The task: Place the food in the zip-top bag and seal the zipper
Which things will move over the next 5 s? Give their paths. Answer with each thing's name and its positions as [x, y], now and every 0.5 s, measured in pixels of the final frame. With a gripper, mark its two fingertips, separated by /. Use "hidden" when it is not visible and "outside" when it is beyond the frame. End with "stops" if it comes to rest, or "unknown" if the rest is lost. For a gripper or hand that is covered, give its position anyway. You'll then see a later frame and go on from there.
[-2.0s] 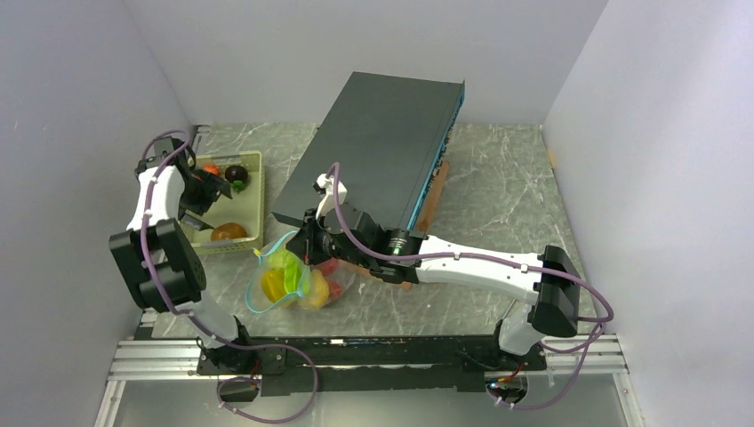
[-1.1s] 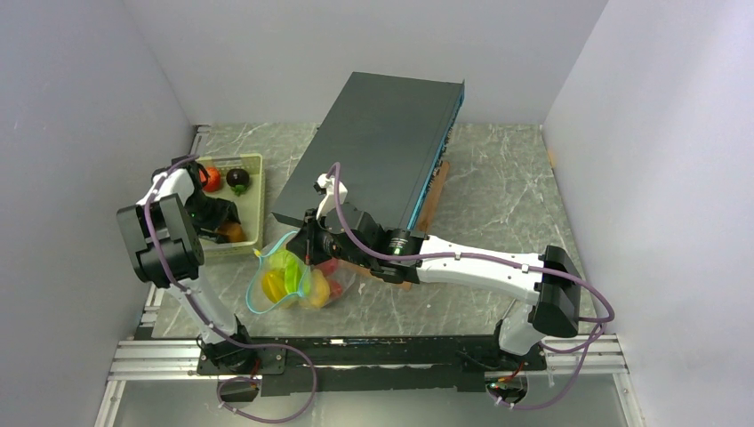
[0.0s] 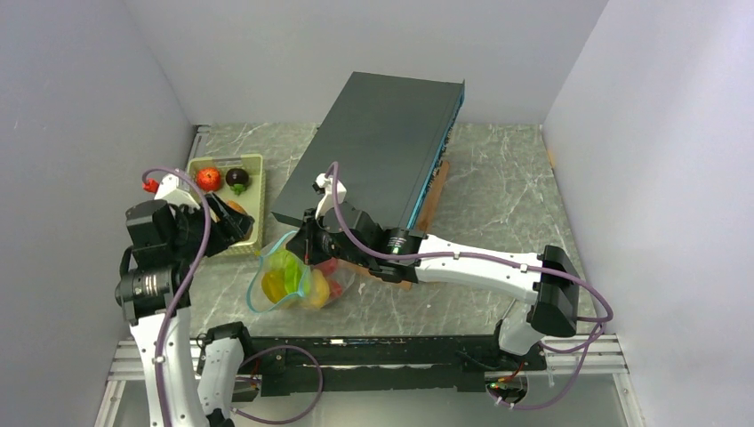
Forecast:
brown potato: [233, 213] [266, 243] [275, 259] [278, 280] [277, 282] [280, 283] [296, 293] [300, 296] [303, 300] stops
clear zip-top bag with blue zipper: [298, 278] [298, 277] [298, 277] [299, 277] [300, 276] [298, 279] [285, 295] [292, 292] [298, 290] [286, 298] [289, 296]
robot's left gripper: [229, 229]/[251, 219] [264, 254]/[283, 254] [271, 266]/[290, 266] [252, 265]/[280, 264] [241, 290]/[254, 285] [262, 300]/[264, 299] [271, 284]/[271, 284] [261, 281]/[261, 281] [280, 294]/[280, 294] [278, 290]/[278, 290] [274, 287]/[274, 287]
robot's right gripper: [289, 244]/[289, 244] [287, 243]/[287, 243] [286, 243]/[287, 243] [286, 243]/[287, 243] [287, 243]/[287, 243] [287, 243]/[287, 243] [303, 262]/[303, 262] [303, 256]/[303, 256] [304, 269]/[304, 269] stops

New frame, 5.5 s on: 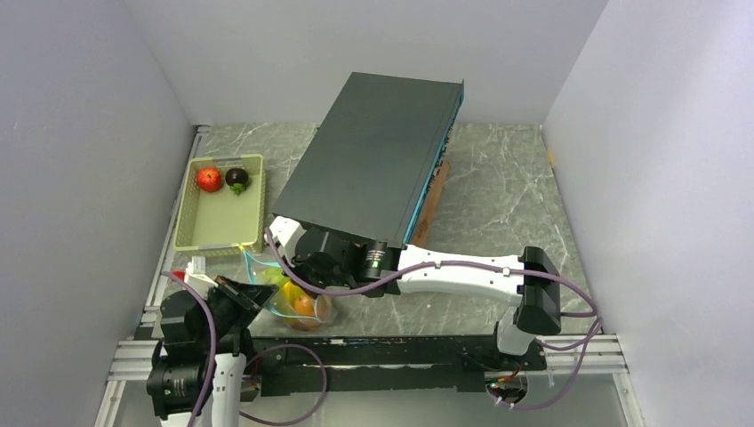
brown potato: [304, 308] [301, 310] [301, 311] [300, 310] [300, 303] [300, 296] [303, 302] [302, 302] [292, 313] [286, 315] [286, 317]
robot's left gripper: [275, 285]/[275, 285] [275, 284]/[275, 284] [273, 286]/[273, 286] [273, 287]/[273, 287] [262, 294]/[262, 294] [262, 288]/[262, 288] [272, 292]/[272, 292] [270, 292]/[270, 292] [263, 281]/[263, 280] [266, 285]/[271, 265] [266, 278]/[273, 258]
robot's right gripper: [292, 283]/[292, 283] [285, 295]/[286, 294] [290, 302]/[305, 282] [316, 307]/[317, 307] [308, 281]/[309, 281] [298, 275]/[299, 275] [296, 282]/[300, 275] [281, 271]/[282, 268] [280, 297]/[280, 297] [274, 305]/[274, 304] [276, 298]/[276, 298]

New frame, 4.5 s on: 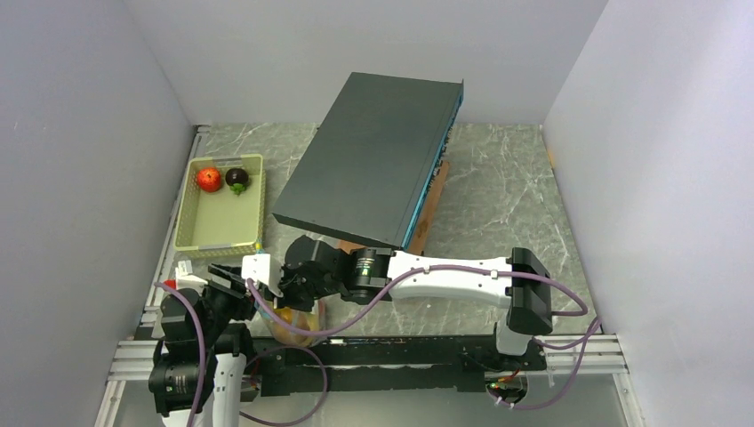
brown potato: [286, 315] [286, 317] [284, 316] [286, 318] hidden hidden hidden hidden [331, 310] [339, 303] [345, 298]
clear zip-top bag with blue zipper: [293, 304] [293, 302] [293, 298] [294, 298] [294, 292] [293, 289] [294, 289] [294, 291] [309, 294] [322, 295] [328, 295]
robot's left gripper: [266, 285]/[271, 265] [266, 277]/[273, 258] [271, 266]/[272, 263] [273, 265]/[273, 265] [269, 272]/[269, 272] [267, 274]/[267, 274] [263, 276]/[263, 276] [264, 277]/[266, 274] [248, 268]/[267, 257] [261, 243]/[285, 250] [269, 245]/[283, 239]
robot's right gripper: [274, 304]/[274, 304] [276, 298]/[276, 298] [278, 300]/[278, 299] [274, 309]/[302, 277] [275, 333]/[309, 301] [251, 350]/[282, 311] [273, 334]/[283, 318] [282, 314]/[282, 314] [334, 301]/[334, 301] [356, 292]/[356, 292] [358, 290]/[358, 290]

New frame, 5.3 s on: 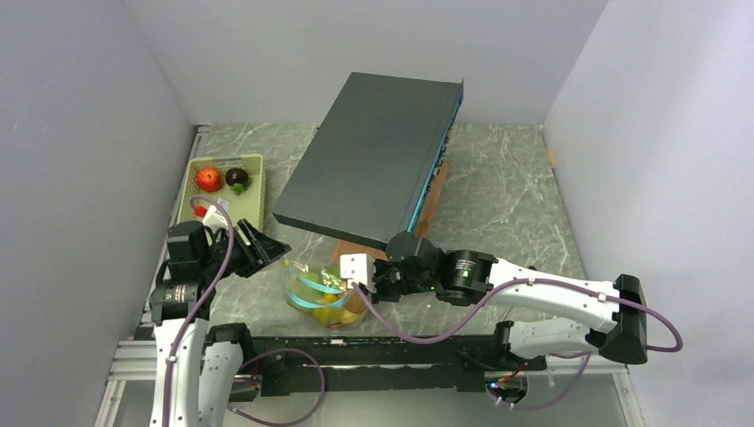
robot's left gripper: [278, 254]/[289, 247] [268, 258]/[283, 247] [267, 271]/[278, 253] [266, 267]/[281, 243] [281, 266]/[293, 255] [283, 258]/[283, 258] [276, 259]/[276, 259] [273, 263]/[273, 263] [277, 266]/[277, 266] [269, 269]/[269, 269] [247, 265]/[266, 241]
robot's right gripper: [358, 288]/[358, 288] [361, 284]/[361, 284] [361, 283]/[361, 283] [360, 283]/[360, 283] [359, 282]/[359, 282] [360, 281]/[360, 280] [361, 311]/[365, 272] [279, 298]/[297, 252] [272, 301]/[282, 258] [287, 279]/[290, 270] [304, 267]/[304, 267]

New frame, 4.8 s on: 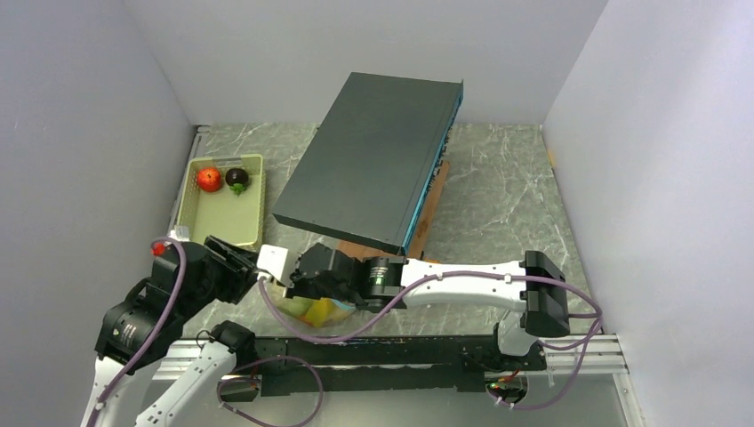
clear zip-top bag with blue zipper: [316, 298] [327, 294] [332, 296] [328, 299] [329, 295] [329, 295] [328, 297] [323, 300] stops
robot's left gripper: [258, 274]/[267, 255] [259, 244]/[285, 257] [290, 257]/[303, 283] [305, 266]/[307, 270] [312, 271]/[312, 271] [312, 270]/[314, 281] [314, 275]/[314, 275] [312, 278]/[312, 278] stops
robot's right gripper: [290, 274]/[290, 274] [313, 269]/[313, 269] [310, 276]/[310, 276] [312, 273]/[312, 273] [313, 276]/[313, 276] [316, 284]/[316, 284] [315, 290]/[316, 277] [303, 276]/[304, 258] [297, 274]/[297, 261] [297, 272]/[297, 264] [297, 272]/[297, 268]

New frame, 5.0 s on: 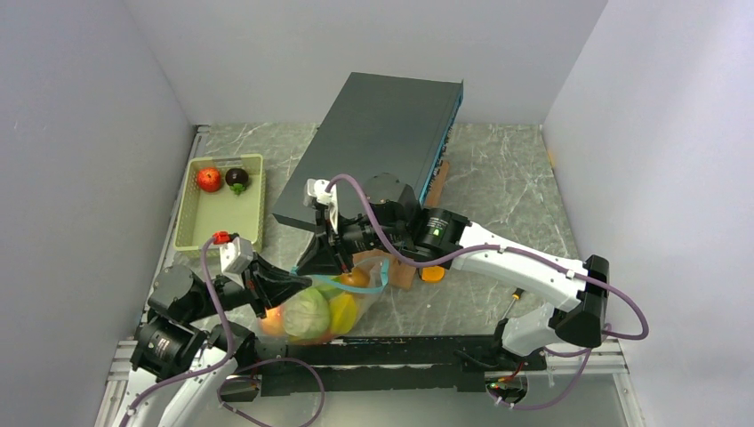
brown potato: [355, 280] [350, 278] [332, 281] [318, 283] [319, 285] [319, 287] [327, 286] [346, 281] [332, 281] [298, 278] [257, 276]
clear zip-top bag with blue zipper: [322, 302] [315, 303] [293, 305] [280, 301] [281, 301] [281, 301] [296, 298] [335, 290] [336, 293] [314, 291] [288, 288]
robot's left gripper: [310, 280]/[310, 280] [306, 278]/[306, 278] [289, 276]/[289, 276] [244, 274]/[244, 274] [234, 279]/[234, 279] [230, 271]/[230, 271] [237, 262]/[237, 262] [218, 262]/[250, 255] [231, 272]/[254, 265] [253, 289]/[267, 268] [183, 295]/[189, 275]
robot's right gripper: [297, 272]/[297, 268] [296, 273]/[296, 272] [313, 276]/[313, 276] [331, 280]/[331, 279] [337, 280]/[337, 279] [349, 280]/[349, 279] [360, 280]/[360, 279] [339, 272]/[339, 271] [314, 272]/[314, 272] [281, 284]/[282, 283] [245, 277]/[269, 249]

